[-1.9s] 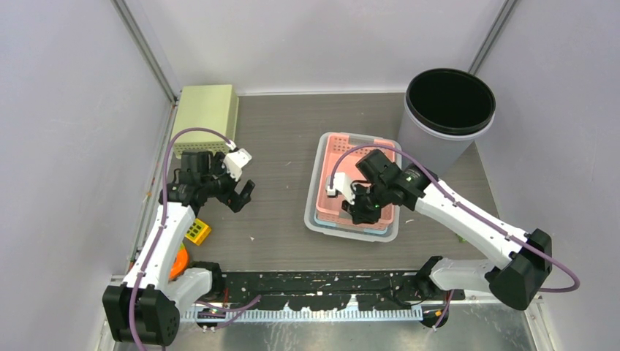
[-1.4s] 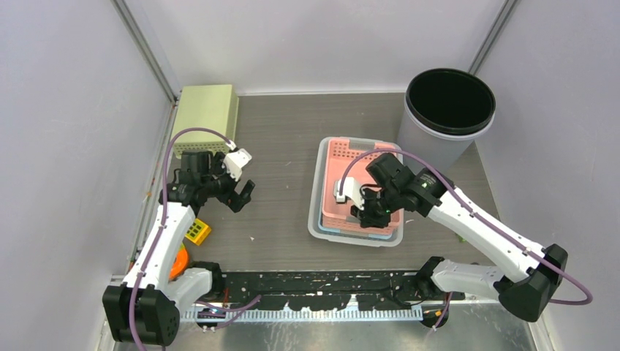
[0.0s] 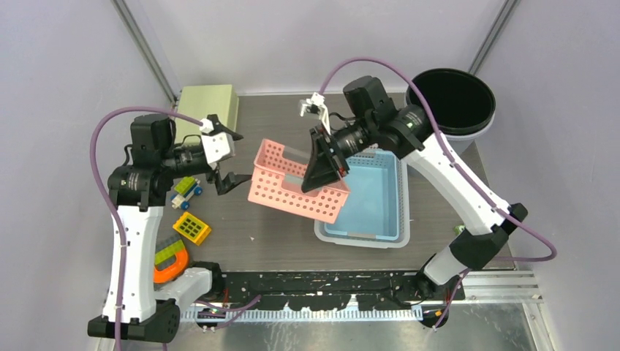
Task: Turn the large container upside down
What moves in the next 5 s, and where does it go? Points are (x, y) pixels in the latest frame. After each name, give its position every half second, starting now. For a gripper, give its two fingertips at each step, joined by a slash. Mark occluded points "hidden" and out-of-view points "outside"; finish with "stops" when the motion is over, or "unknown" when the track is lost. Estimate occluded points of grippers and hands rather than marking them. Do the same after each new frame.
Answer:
pink perforated basket: (298, 180) (272, 163) (265, 164) (271, 169) (272, 173) (273, 174) (275, 175) (276, 175) (276, 176) (276, 182) (277, 185)
robot's left gripper: (245, 139)/(255, 176) (196, 132)/(224, 158) (159, 129)/(195, 143) (204, 120)/(232, 147) (240, 130)/(251, 157) (256, 148)/(259, 168) (261, 152)/(263, 163) (265, 160)/(265, 162) (262, 159)/(263, 162) (264, 163)/(265, 166) (266, 166)/(267, 169)
robot's right gripper: (302, 188)/(301, 185) (266, 145)/(266, 146) (263, 143)/(263, 144) (267, 151)/(268, 152) (267, 156)/(268, 157) (266, 161)/(267, 161) (265, 162)/(266, 163) (267, 163)/(268, 164) (282, 162)/(287, 156) (287, 175)/(290, 159) (282, 176)/(285, 161)

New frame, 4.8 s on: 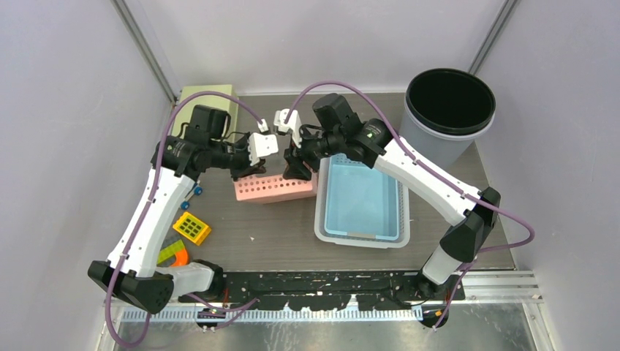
pink perforated basket: (276, 184) (277, 186) (278, 187) (275, 186) (267, 172) (266, 165) (271, 160) (277, 159) (277, 159) (276, 164) (277, 171)
robot's left gripper: (265, 165)/(266, 169) (268, 167)/(268, 170) (267, 168)/(268, 171) (254, 135)/(267, 167) (220, 101)/(250, 127) (209, 121)/(239, 143) (218, 147)/(242, 172) (229, 174)/(247, 199) (232, 179)/(247, 205) (232, 175)/(248, 199) (234, 174)/(250, 198)
robot's right gripper: (284, 177)/(286, 161) (280, 175)/(282, 161) (276, 171)/(277, 164) (278, 168)/(279, 163) (270, 135)/(272, 134) (276, 126)/(279, 127) (294, 123)/(296, 124) (299, 128)/(301, 129) (303, 131)/(305, 132) (304, 131)/(309, 134) (313, 129)/(321, 133)

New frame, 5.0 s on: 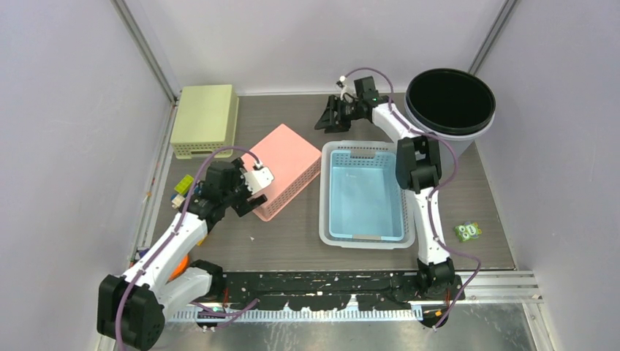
pink perforated basket: (277, 172) (277, 172) (273, 172) (270, 172) (271, 169) (272, 166) (272, 163) (275, 152) (273, 137) (267, 125) (263, 121)
robot's left gripper: (234, 175)/(250, 199) (235, 178)/(249, 204) (217, 171)/(239, 191) (200, 170)/(226, 183) (206, 173)/(231, 187) (211, 174)/(235, 189) (236, 173)/(252, 194) (245, 166)/(258, 181) (254, 150)/(266, 161) (255, 142)/(266, 148) (252, 137)/(263, 145)
robot's right gripper: (314, 129)/(323, 131) (302, 148)/(313, 127) (307, 195)/(314, 171) (301, 178)/(313, 155) (309, 148)/(325, 130) (309, 156)/(325, 139) (307, 160)/(322, 142) (308, 144)/(325, 130) (306, 138)/(323, 125) stops

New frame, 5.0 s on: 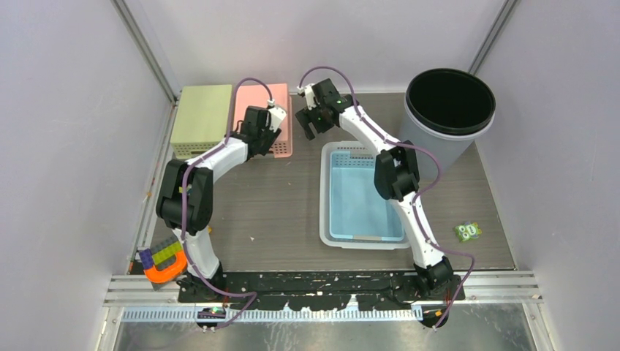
robot's left gripper: (252, 137)/(263, 145) (246, 137)/(260, 147) (240, 138)/(254, 148) (235, 135)/(250, 146) (232, 135)/(246, 146) (232, 132)/(247, 142) (233, 132)/(250, 144) (231, 129)/(255, 146) (240, 181)/(258, 206) (245, 189)/(261, 214) (245, 191)/(260, 216)
robot's right gripper: (308, 137)/(326, 125) (311, 142)/(329, 130) (311, 145)/(329, 134) (312, 147)/(329, 136) (312, 146)/(329, 135) (312, 146)/(329, 135) (312, 145)/(329, 135) (320, 137)/(337, 122) (371, 206)/(378, 179) (396, 182)/(418, 155) (425, 105)/(460, 89)

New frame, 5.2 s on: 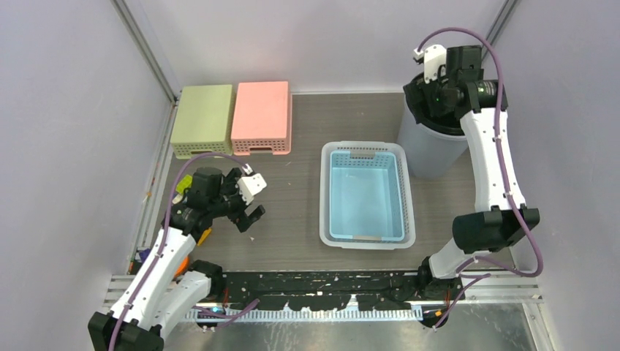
tall grey bin with black interior: (445, 120) (445, 120) (457, 137) (475, 161) (481, 169) stops
robot's right gripper: (415, 114)/(446, 99) (410, 125)/(431, 115) (429, 129)/(432, 128) (447, 172)/(449, 170) (450, 176)/(462, 168) (454, 154)/(486, 135) (387, 195)/(397, 170) (365, 223)/(368, 201) (361, 235)/(362, 214) (361, 240)/(361, 220) (361, 240)/(360, 225)

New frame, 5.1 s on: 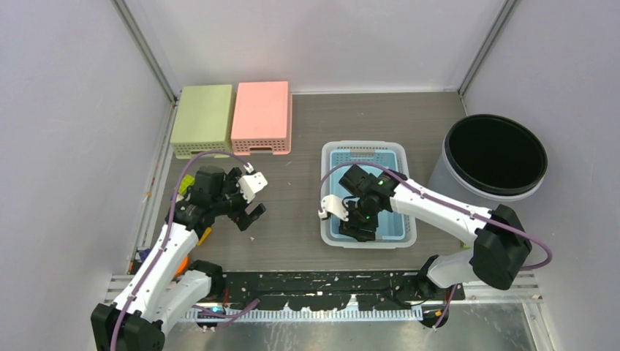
blue perforated basket: (367, 195) (370, 190) (361, 187) (352, 167) (372, 144) (392, 125) (386, 128) (375, 133) (366, 140) (363, 143) (359, 147)
large white perforated basket: (367, 195) (370, 189) (362, 193) (353, 197) (352, 197) (351, 197) (334, 198) (310, 203) (299, 206) stops
robot's left gripper: (243, 191)/(259, 215) (243, 191)/(259, 215) (243, 191)/(259, 215) (243, 189)/(259, 214) (264, 150)/(278, 174) (299, 158)/(310, 184) (287, 159)/(298, 186) (253, 181)/(262, 209) (232, 206)/(236, 236) (245, 161)/(256, 192) (232, 155)/(244, 181)
robot's right gripper: (361, 240)/(361, 225) (365, 233)/(365, 229) (352, 225)/(352, 222) (356, 206)/(355, 202) (376, 169)/(378, 166) (378, 163)/(380, 160) (376, 164)/(379, 161) (364, 162)/(366, 159) (356, 160)/(358, 158) (356, 160)/(358, 157) (357, 165)/(358, 162)

